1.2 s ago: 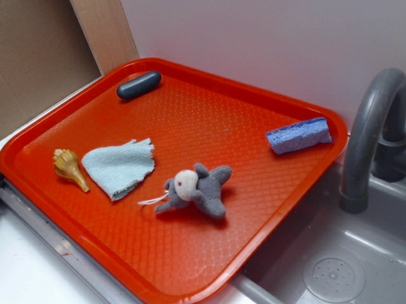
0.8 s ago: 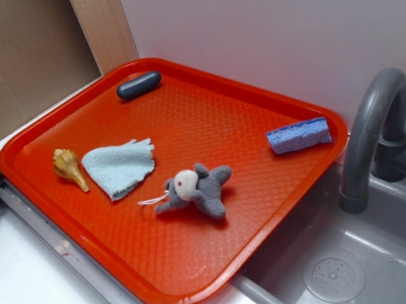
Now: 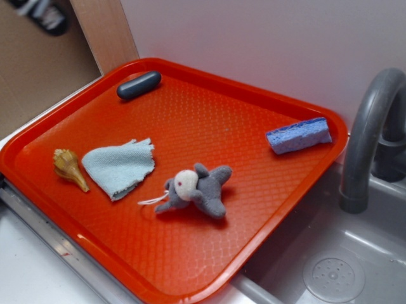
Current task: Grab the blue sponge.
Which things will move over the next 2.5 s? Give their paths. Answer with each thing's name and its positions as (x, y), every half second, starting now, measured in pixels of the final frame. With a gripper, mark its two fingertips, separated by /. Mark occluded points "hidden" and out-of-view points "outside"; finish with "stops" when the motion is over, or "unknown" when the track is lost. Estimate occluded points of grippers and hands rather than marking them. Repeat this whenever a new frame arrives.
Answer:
blue sponge: (299, 136) (299, 136) (299, 136) (294, 136) (286, 137) (280, 137)
robot's right gripper: (43, 7)/(58, 18) (152, 32)/(171, 43) (237, 84)/(259, 105) (283, 130)/(305, 155) (298, 137)/(319, 160) (268, 136)/(281, 150)

